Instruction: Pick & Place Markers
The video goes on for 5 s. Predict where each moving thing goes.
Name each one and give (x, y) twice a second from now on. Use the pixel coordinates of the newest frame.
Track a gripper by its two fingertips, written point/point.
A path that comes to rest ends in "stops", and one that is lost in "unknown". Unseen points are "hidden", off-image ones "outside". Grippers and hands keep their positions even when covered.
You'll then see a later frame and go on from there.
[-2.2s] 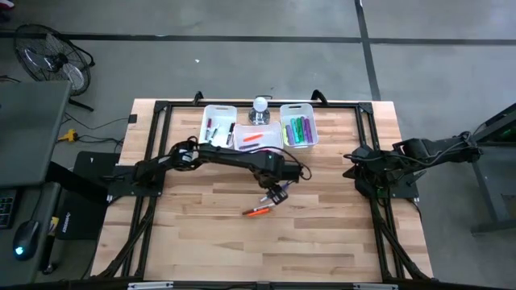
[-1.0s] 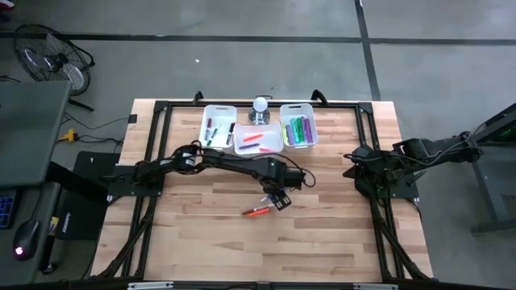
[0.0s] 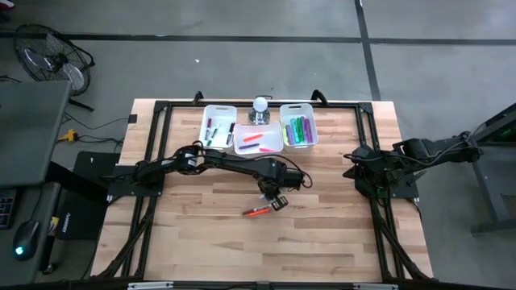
blue-capped marker: (275, 190) (275, 190) hidden hidden hidden hidden (219, 133) (220, 133) (222, 134) (227, 134) (227, 134)
robot's left gripper: (268, 194)/(269, 196) (269, 194)/(270, 195) (271, 182)/(271, 182) (257, 151)/(258, 151) (243, 122)/(243, 123) (210, 134)/(210, 134) (217, 130)/(218, 130) (218, 132)/(219, 133) (216, 132)/(220, 133) (222, 139)/(226, 141) (241, 177)/(244, 181)

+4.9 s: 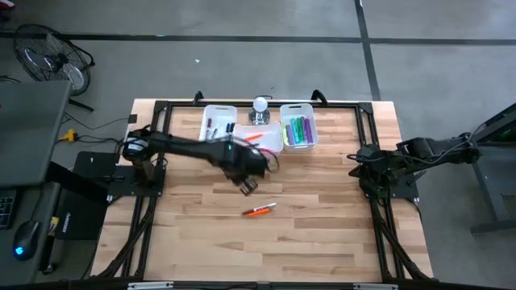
robot's left gripper: (235, 171)/(238, 174) (251, 194)/(253, 198) (261, 211)/(264, 221) (262, 214)/(263, 225) (259, 213)/(261, 224) (259, 210)/(261, 221) (259, 210)/(261, 220) (257, 210)/(259, 220) (258, 209)/(258, 215) (257, 212)/(257, 214) (262, 202)/(262, 204)

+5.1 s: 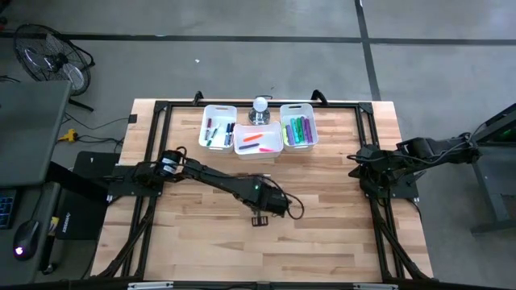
brown-capped marker: hidden (256, 167) (256, 162) (256, 162) (256, 162) (256, 162) (256, 162) (256, 162) (256, 162) hidden (246, 172)
robot's left gripper: (261, 198)/(261, 199) (258, 159)/(258, 161) (253, 138)/(254, 139) (256, 134)/(258, 142) (265, 151)/(263, 159) (273, 158)/(271, 166) (269, 160)/(267, 168) (269, 159)/(267, 166) (268, 164)/(267, 172) (266, 170)/(264, 177) (263, 174)/(262, 176)

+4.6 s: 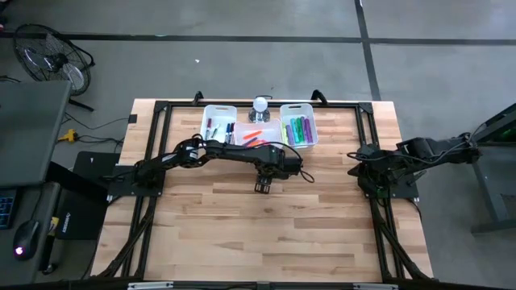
brown-capped marker: hidden (246, 172) (248, 180) (244, 191) (245, 201) (245, 205) (246, 206) hidden hidden hidden hidden
robot's left gripper: (266, 170)/(264, 178) (262, 176)/(261, 177) (263, 183)/(263, 184) (264, 174)/(264, 174) (248, 202)/(248, 203) (245, 207)/(245, 218) (243, 204)/(244, 216) (246, 196)/(247, 207) (247, 180)/(248, 190) (250, 157)/(251, 167) (254, 154)/(255, 163)

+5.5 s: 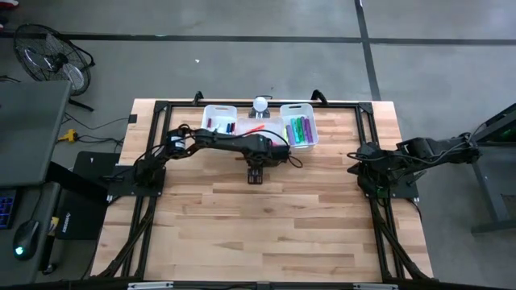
robot's left gripper: (255, 159)/(255, 168) (254, 153)/(254, 162) (258, 150)/(258, 160) (260, 151)/(260, 161) (260, 156)/(262, 166) (267, 167)/(270, 177) (261, 166)/(266, 177) (237, 165)/(244, 173) (217, 170)/(223, 178) (211, 169)/(216, 178) (211, 169)/(215, 179)
robot's right gripper: (348, 171)/(348, 171) (348, 172)/(348, 172) (348, 172)/(348, 172) (348, 172)/(348, 172) (346, 172)/(346, 172) (331, 178)/(331, 178) (312, 189)/(312, 189) (285, 185)/(285, 185) (256, 167)/(257, 160) (255, 162)/(256, 154) (257, 161)/(258, 153)

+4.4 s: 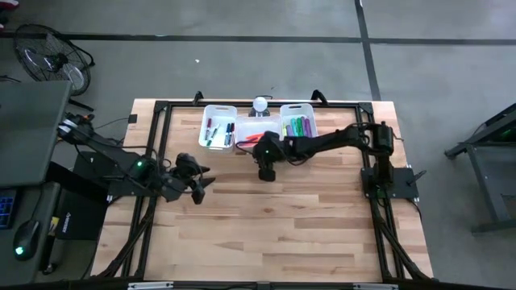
brown-capped marker: (258, 153) (259, 153) (259, 153) (260, 152) hidden (258, 178) (255, 194) (257, 200) (259, 206) stops
robot's left gripper: (211, 169)/(216, 177) (210, 169)/(215, 178) (211, 171)/(215, 180) (211, 171)/(215, 181) (211, 172)/(214, 182) (211, 182)/(214, 192) (218, 190)/(221, 200) (218, 190)/(221, 200) (217, 191)/(220, 201) (217, 191)/(220, 201) (219, 184)/(223, 194)
robot's right gripper: (255, 163)/(256, 155) (257, 162)/(258, 154) (260, 163)/(260, 155) (259, 170)/(259, 162) (253, 167)/(254, 159) (254, 179)/(253, 171) (259, 193)/(257, 184) (269, 206)/(266, 198) (276, 212)/(273, 206) (275, 207)/(275, 206) (266, 191)/(266, 190)

